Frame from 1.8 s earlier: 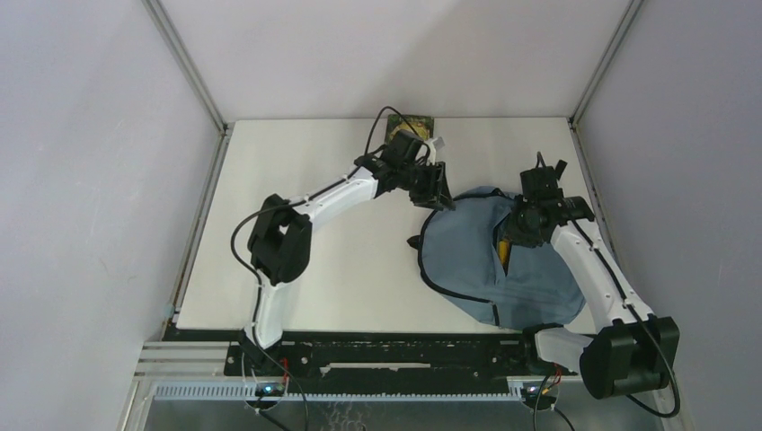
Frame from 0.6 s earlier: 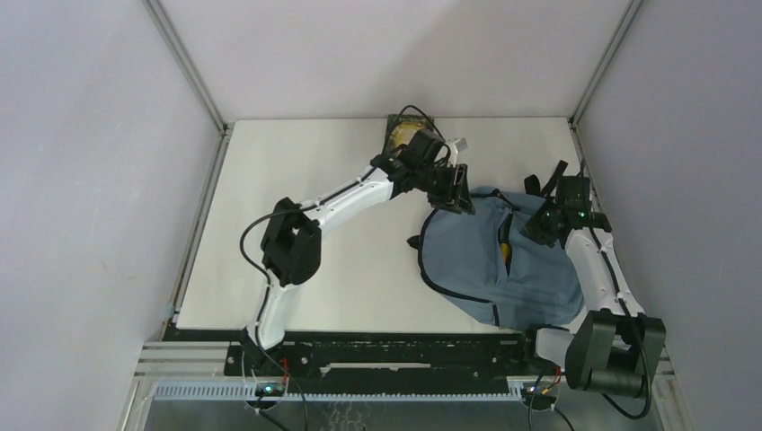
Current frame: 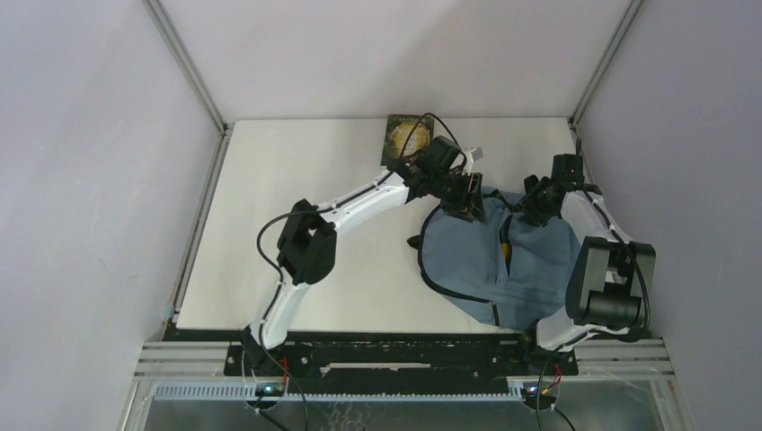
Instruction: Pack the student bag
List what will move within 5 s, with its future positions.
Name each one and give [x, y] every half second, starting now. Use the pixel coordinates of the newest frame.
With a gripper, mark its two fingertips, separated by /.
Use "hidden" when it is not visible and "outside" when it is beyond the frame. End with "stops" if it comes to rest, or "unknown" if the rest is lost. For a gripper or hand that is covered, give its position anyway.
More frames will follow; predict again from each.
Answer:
robot's left gripper: [474, 220]/[486, 221] [475, 221]/[486, 222] [475, 222]/[486, 223] [480, 219]/[493, 219] [493, 212]/[505, 208] [502, 209]/[510, 205] [495, 210]/[495, 210] [453, 203]/[453, 203] [485, 210]/[498, 208] [472, 214]/[484, 217] [474, 204]/[481, 217]
robot's right gripper: [515, 211]/[521, 218] [518, 199]/[524, 206] [514, 210]/[515, 211] [517, 204]/[517, 204] [515, 206]/[515, 206] [518, 207]/[518, 207] [513, 207]/[513, 207] [494, 210]/[494, 210] [503, 218]/[503, 218] stops

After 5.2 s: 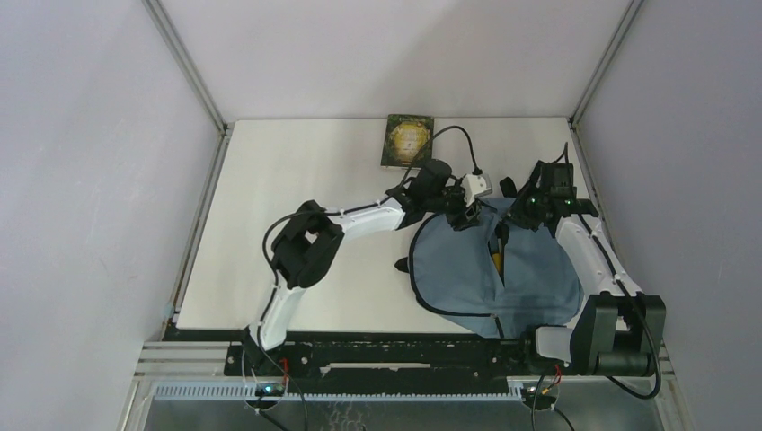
blue backpack: [493, 267] [493, 267] [493, 267] [493, 267] [493, 267] [494, 268] [496, 270] [491, 260] [484, 249] stops
robot's left gripper: [477, 207]/[482, 223] [495, 199]/[498, 214] [488, 211]/[488, 228] [492, 209]/[492, 223] [492, 211]/[492, 223] [493, 216]/[494, 223] [496, 217]/[496, 217] [483, 212]/[483, 212] [472, 200]/[472, 200] [469, 196]/[469, 196] [468, 194]/[476, 202]
robot's right gripper: [506, 216]/[506, 216] [505, 216]/[505, 216] [504, 215]/[504, 215] [503, 215]/[503, 215] [504, 215]/[504, 215] [504, 216]/[504, 216] [506, 216]/[506, 216] [504, 237]/[504, 237] [500, 250]/[500, 250] [496, 270]/[496, 270] [487, 272]/[498, 281]

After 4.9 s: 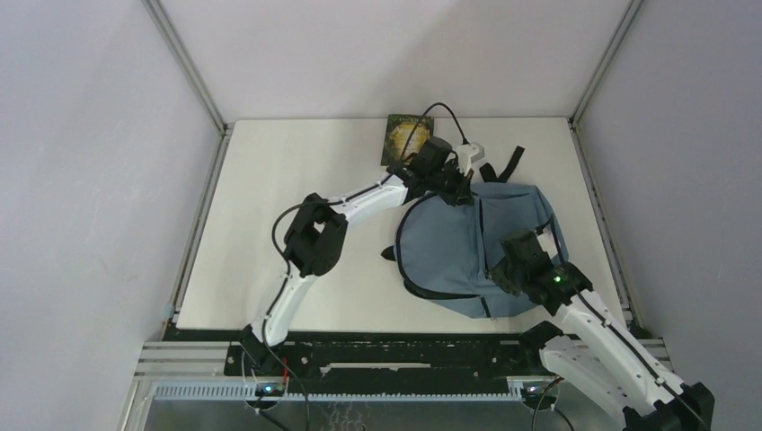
robot's left gripper: [471, 200]/[472, 200] [445, 160]/[462, 173] [317, 200]/[342, 193] [317, 216]/[341, 208] [320, 209]/[348, 198] [363, 157]/[389, 149] [379, 163]/[392, 155] [382, 163]/[384, 162] [382, 164]/[382, 164] [372, 186]/[372, 186] [349, 174]/[355, 172]
robot's right gripper: [489, 275]/[490, 276] [479, 246]/[500, 257] [390, 238]/[412, 236] [396, 244]/[400, 244] [411, 235]/[411, 235] [445, 241]/[445, 241] [448, 242]/[448, 242] [449, 240]/[449, 240] [450, 239]/[450, 239] [481, 231]/[481, 231] [473, 208]/[489, 214]

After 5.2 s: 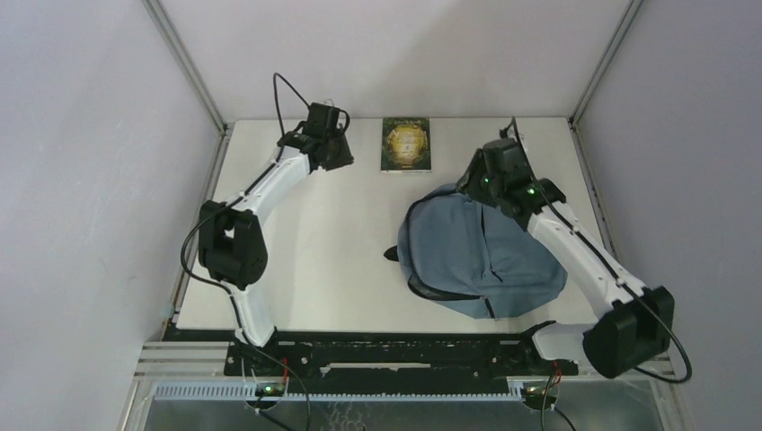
green and gold book: [406, 144] [406, 144] [406, 144] [405, 144] [393, 157] [370, 189] [346, 221] stops
robot's left gripper: [342, 164]/[350, 161] [353, 154]/[372, 146] [371, 172]/[387, 162] [380, 166]/[388, 160] [378, 166]/[381, 163] [351, 204]/[355, 202] [315, 224]/[322, 222] [286, 204]/[314, 195] [297, 221]/[326, 211] [318, 220]/[341, 212] [321, 228]/[341, 219]
robot's right gripper: [460, 185]/[475, 191] [428, 154]/[441, 161] [428, 158]/[439, 166] [422, 156]/[430, 162] [425, 163]/[426, 163] [402, 206]/[402, 206] [355, 253]/[355, 253] [383, 202]/[395, 205] [385, 209]/[398, 214] [362, 234]/[372, 243] [366, 227]/[374, 234]

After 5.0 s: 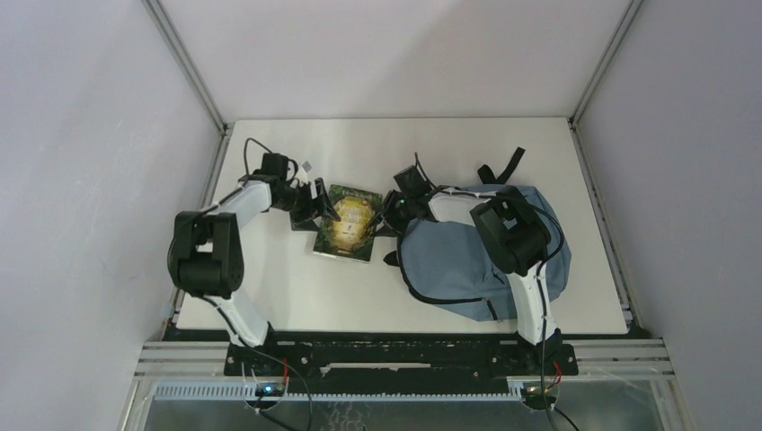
green and gold book: [349, 223] [341, 222] [339, 221] [342, 221] [344, 219] [342, 219] [339, 215] [340, 215] [347, 213] [346, 209] [343, 207]
robot's left gripper: [321, 228]/[340, 219] [347, 221]/[359, 209] [304, 228]/[326, 213] [312, 233]/[331, 218] [317, 231]/[335, 216] [314, 232]/[333, 217] [316, 231]/[333, 215] [316, 230]/[333, 214] [308, 227]/[328, 211] [323, 231]/[337, 213] [330, 211]/[331, 211]
robot's right gripper: [366, 228]/[374, 234] [361, 223]/[368, 230] [365, 222]/[372, 228] [357, 213]/[362, 217] [365, 213]/[374, 219] [361, 212]/[369, 218] [353, 201]/[357, 205] [356, 206]/[356, 206] [366, 205]/[366, 205] [364, 197]/[364, 197] [367, 206]/[372, 214]

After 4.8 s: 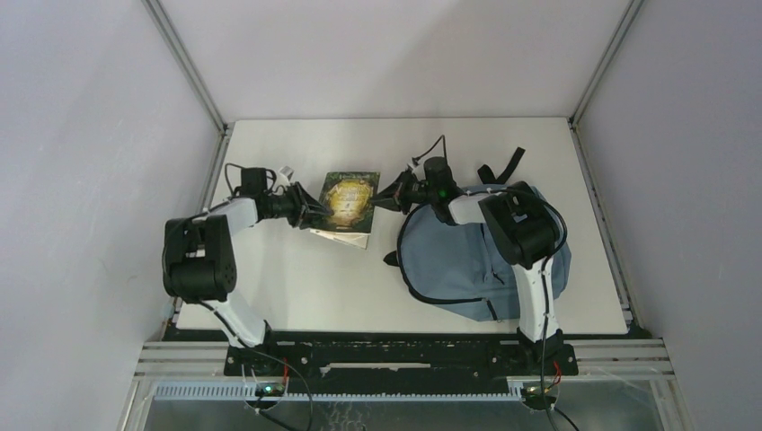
green and gold book: [345, 207] [338, 207] [385, 219] [385, 198] [384, 177] [380, 157] [368, 165] [350, 173] [306, 187] [307, 190] [315, 196]
robot's left gripper: [330, 219]/[333, 214] [323, 215]/[325, 213] [362, 224]/[362, 224] [360, 224]/[361, 224] [343, 190]/[356, 195] [328, 172]/[337, 166] [337, 165]/[338, 159] [329, 170]/[330, 168] [289, 185]/[291, 183] [291, 188]/[292, 186] [299, 192]/[300, 190]
robot's right gripper: [368, 201]/[368, 201] [381, 184]/[395, 194] [405, 181]/[417, 182] [415, 210]/[415, 209] [425, 196]/[426, 196] [413, 163]/[413, 163] [390, 171]/[390, 172] [410, 166]/[417, 174] [395, 251]/[420, 247] [405, 260]/[414, 257] [416, 241]/[416, 241]

